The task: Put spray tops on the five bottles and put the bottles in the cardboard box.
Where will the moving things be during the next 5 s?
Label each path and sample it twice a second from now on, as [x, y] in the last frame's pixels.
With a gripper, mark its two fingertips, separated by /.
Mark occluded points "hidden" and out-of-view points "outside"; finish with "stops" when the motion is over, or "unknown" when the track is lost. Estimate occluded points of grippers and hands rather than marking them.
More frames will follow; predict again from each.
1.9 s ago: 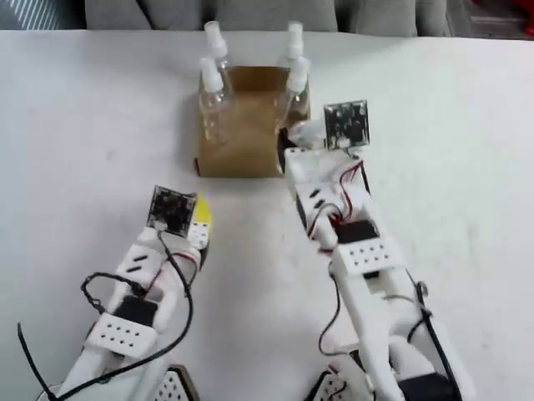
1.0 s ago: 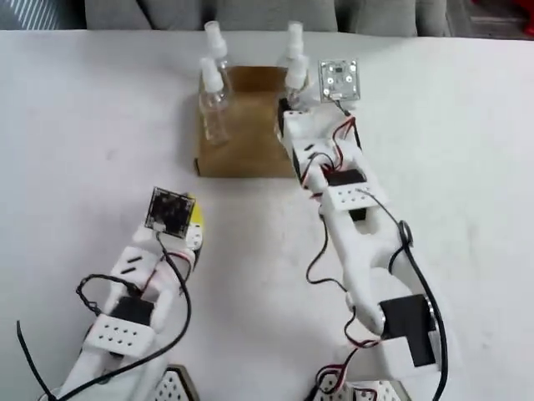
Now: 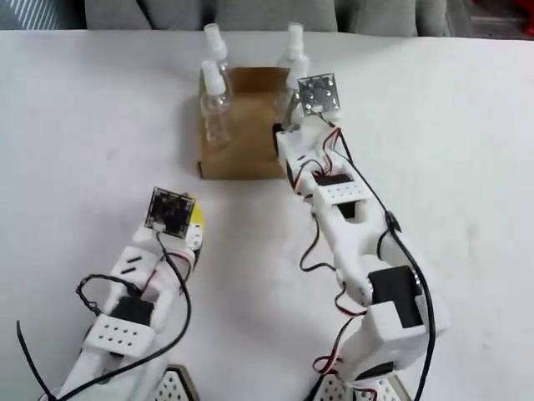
right gripper: [277, 124]/[311, 114] [272, 124]/[308, 113] [272, 124]/[308, 113] [273, 125]/[309, 112] [276, 126]/[313, 111] [278, 123]/[316, 109] [278, 124]/[317, 107] [280, 129]/[322, 105] [281, 132]/[321, 106] [282, 133]/[319, 105] [285, 134]/[326, 101]

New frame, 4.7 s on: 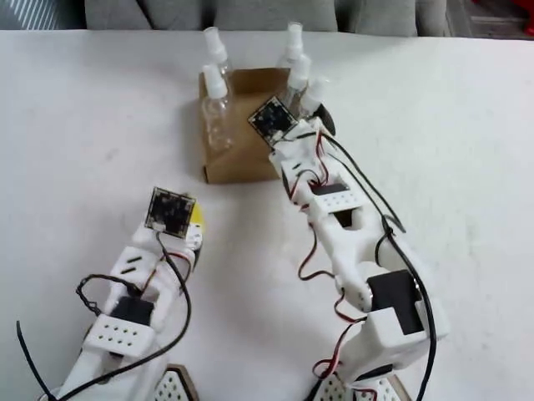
clear spray bottle: [296, 121] [296, 126] [296, 130] [295, 134] stops
left gripper: [194, 195]/[187, 194] [194, 195]/[187, 194] [194, 195]/[187, 194] [194, 195]/[187, 194] [194, 195]/[187, 194] [194, 195]/[187, 194] [194, 195]/[187, 194] [184, 197]/[177, 197] [167, 202]/[159, 201] [150, 206]/[142, 206] [149, 220]/[141, 220]
right gripper: [282, 133]/[319, 104] [287, 134]/[330, 99] [291, 136]/[342, 94] [299, 134]/[357, 100] [308, 136]/[371, 115] [287, 147]/[348, 138] [286, 156]/[347, 149] [311, 174]/[370, 168] [335, 195]/[389, 194] [358, 215]/[408, 220] [364, 231]/[403, 236]

